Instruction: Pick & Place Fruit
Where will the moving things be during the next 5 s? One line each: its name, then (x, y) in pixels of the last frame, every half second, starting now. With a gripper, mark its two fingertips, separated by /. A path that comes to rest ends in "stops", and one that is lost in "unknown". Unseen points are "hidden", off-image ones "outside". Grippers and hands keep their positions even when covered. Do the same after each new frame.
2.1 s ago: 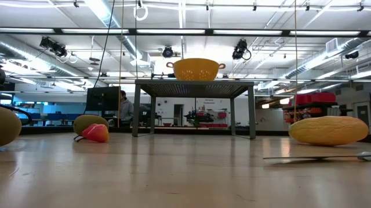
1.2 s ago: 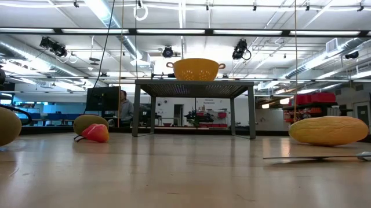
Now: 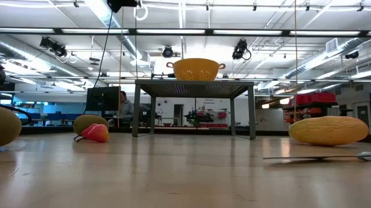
robot's left gripper: (137, 6)/outside outside outside (117, 8)/outside (114, 26)/(97, 1) (105, 32)/(84, 1) (118, 42)/(109, 22) (110, 57)/(100, 40) (102, 98)/(95, 93) (102, 113)/(94, 110) (102, 127)/(93, 127)

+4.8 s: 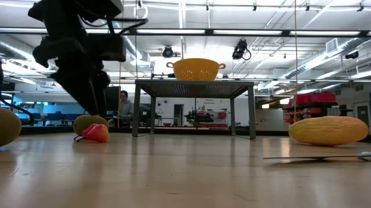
red pear: (96, 133) (96, 133) (96, 133) (96, 133) (99, 129) (112, 110) (134, 80) (154, 59) (171, 42) (171, 46) (169, 51)
robot's left gripper: (103, 116)/(93, 114) (99, 136)/(91, 138) (99, 137)/(91, 138) (102, 136)/(98, 137) (101, 136)/(98, 137) (122, 102)/(117, 100) (130, 90)/(127, 87) (166, 52)/(165, 47) (172, 46)/(172, 39) (172, 52)/(173, 46) (170, 60)/(171, 55)

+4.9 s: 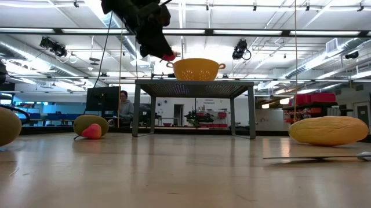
red pear: (169, 55) (170, 34) (169, 16) (172, 21) (183, 31) (190, 31) (196, 26) (196, 39) (194, 51) (192, 53) hidden
robot's left gripper: (170, 60)/(171, 54) (172, 46)/(174, 41) (171, 20)/(172, 16) (172, 24)/(174, 20) (187, 35)/(189, 32) (191, 33)/(194, 30) (199, 27)/(203, 23) (197, 43)/(201, 40) (195, 54)/(199, 50) (193, 55)/(197, 52) (192, 56)/(198, 52)

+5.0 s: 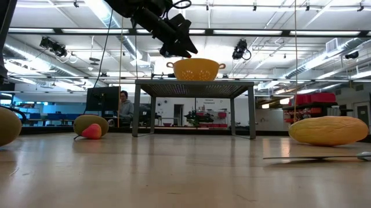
robot's left gripper: (192, 56)/(198, 52) (191, 57)/(200, 51) (191, 46)/(198, 40) (200, 35)/(203, 29) (203, 29)/(203, 27) outside outside outside outside outside outside

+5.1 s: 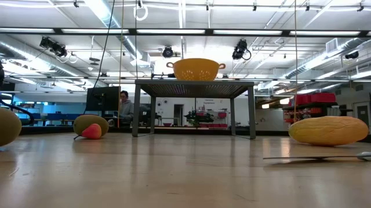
robot's left gripper: outside (115, 0)/(115, 0) (100, 3)/(100, 3) (101, 14)/(101, 14) (104, 35)/(104, 35) (106, 36)/(105, 36) (108, 38)/(108, 37) (109, 38)/(109, 38) (110, 39)/(109, 38) (116, 72)/(114, 72) (118, 86)/(115, 85)

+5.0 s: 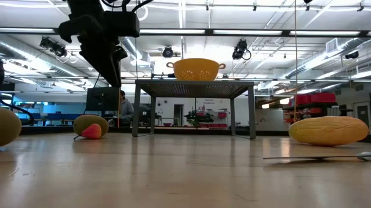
robot's left gripper: (118, 86)/(115, 85) (99, 111)/(94, 111) (100, 112)/(90, 114) (98, 122)/(89, 125) (105, 122)/(97, 124) (94, 132)/(86, 134) (98, 130)/(92, 133) (100, 129)/(92, 133) (100, 129)/(91, 134) stops

